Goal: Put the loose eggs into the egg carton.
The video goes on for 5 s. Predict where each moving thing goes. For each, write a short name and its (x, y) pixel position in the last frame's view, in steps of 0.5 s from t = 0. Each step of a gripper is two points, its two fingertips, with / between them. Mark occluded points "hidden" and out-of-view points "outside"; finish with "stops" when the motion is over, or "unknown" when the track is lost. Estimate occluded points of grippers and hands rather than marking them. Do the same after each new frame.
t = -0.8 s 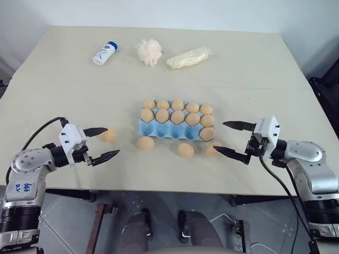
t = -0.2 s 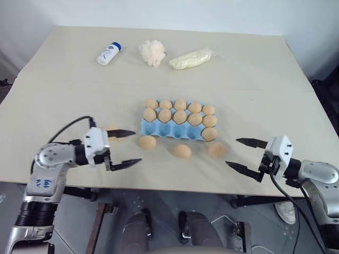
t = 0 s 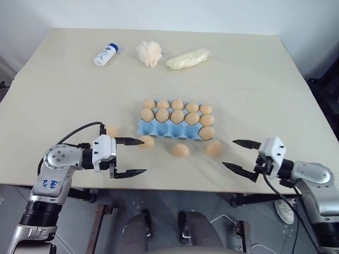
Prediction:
brown egg: (214, 149) (214, 148) (210, 137) (202, 133) (193, 130) (193, 130) (193, 130) (191, 130) stops
brown egg: (181, 150) (184, 148) (182, 148) (184, 148) (186, 149) (184, 148) (184, 149) (180, 151) (175, 137) (175, 128) (174, 130)
left gripper: (145, 143)/(147, 170) (142, 142)/(146, 169) (132, 135)/(140, 160) (134, 133)/(142, 157) (136, 130)/(145, 154) (136, 132)/(143, 156) (133, 134)/(141, 158) (130, 135)/(139, 159) (129, 136)/(138, 159) (115, 134)/(126, 156) (88, 139)/(102, 159)
right gripper: (232, 141)/(222, 162) (215, 140)/(205, 155) (213, 129)/(201, 143) (225, 130)/(213, 148) (237, 131)/(225, 153) (221, 138)/(212, 162) (192, 139)/(185, 163) (176, 144)/(172, 160) (173, 129)/(169, 141) (188, 120)/(181, 139) (211, 127)/(205, 152)

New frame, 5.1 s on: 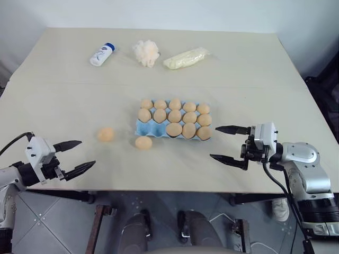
brown egg: (144, 143) (145, 142) (149, 139) (157, 130) (162, 127) stops
brown egg: (106, 134) (109, 133) (112, 132) (113, 132) (112, 132) (111, 133) (111, 132) (110, 133) (109, 126) (137, 127) (147, 127)
left gripper: (82, 142)/(96, 161) (135, 139)/(151, 153) (144, 131)/(158, 140) (155, 122)/(167, 131) (158, 119)/(170, 132) (109, 130)/(128, 143) (71, 138)/(94, 147) (95, 120)/(114, 130) (105, 122)/(118, 128) (134, 118)/(145, 132) (144, 116)/(155, 134)
right gripper: (215, 129)/(210, 155) (212, 130)/(206, 156) (212, 129)/(204, 155) (208, 131)/(201, 157) (208, 130)/(199, 156) (204, 129)/(195, 155) (200, 129)/(193, 155) (198, 129)/(191, 156) (197, 133)/(190, 159) (199, 131)/(190, 157) (199, 130)/(189, 156)

